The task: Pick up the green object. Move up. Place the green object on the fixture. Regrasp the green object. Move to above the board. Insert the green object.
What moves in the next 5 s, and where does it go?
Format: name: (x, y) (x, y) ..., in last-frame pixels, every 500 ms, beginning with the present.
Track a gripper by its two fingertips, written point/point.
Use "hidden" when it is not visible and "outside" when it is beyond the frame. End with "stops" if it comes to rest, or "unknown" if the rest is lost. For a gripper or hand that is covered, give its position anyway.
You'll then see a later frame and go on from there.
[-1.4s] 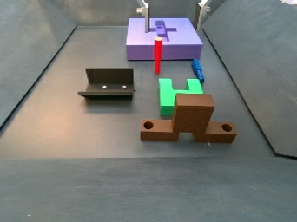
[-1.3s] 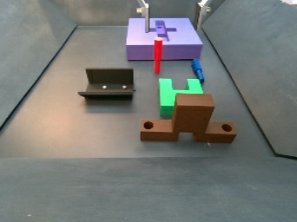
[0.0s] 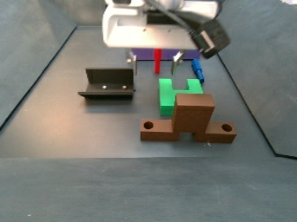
green U-shaped block: (181, 96) (181, 96) (181, 96) (181, 96) (182, 97) (184, 97) (185, 93) (187, 79) (177, 66) (151, 59) (125, 52)
gripper: (135, 73)/(169, 74) (140, 79)/(173, 80) (147, 86)/(179, 86) (156, 89)/(170, 89) (156, 89)/(171, 90) (157, 89)/(171, 89) (157, 90)/(172, 90) (159, 69)/(175, 68) (146, 55)/(163, 56) (120, 37)/(137, 38) (96, 33)/(114, 35)

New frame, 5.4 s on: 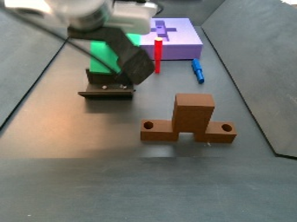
green U-shaped block: (115, 53) (107, 60) (109, 67) (111, 72) stops
gripper: (90, 32)/(108, 34) (82, 40)/(99, 41) (87, 56)/(103, 57) (75, 53)/(109, 55) (58, 23)/(97, 26) (64, 14)/(103, 21) (69, 10)/(107, 14) (68, 12)/(105, 15) (64, 33)/(103, 35) (67, 46)/(105, 48) (70, 48)/(106, 49)

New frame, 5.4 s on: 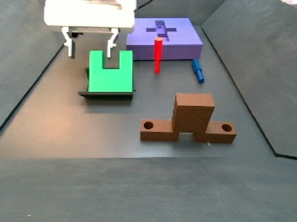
green U-shaped block: (111, 72) (111, 72) (112, 72) (112, 72) (113, 70) (114, 69) (112, 61) hidden hidden hidden hidden
gripper: (72, 57)/(107, 58) (75, 63)/(109, 64) (78, 65)/(111, 66) (86, 67)/(107, 67) (91, 66)/(106, 66) (92, 64)/(107, 64) (91, 62)/(106, 62) (78, 9)/(96, 9) outside outside outside

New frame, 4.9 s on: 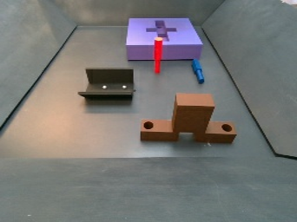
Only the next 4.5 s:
green U-shaped block: hidden hidden hidden (166, 2) (166, 5) (160, 8) (162, 10) (161, 12) (162, 17) (163, 22)
gripper: outside outside outside outside outside outside (144, 2)/(156, 3) (143, 5)/(155, 6) (145, 11)/(156, 11) (145, 16)/(156, 16)

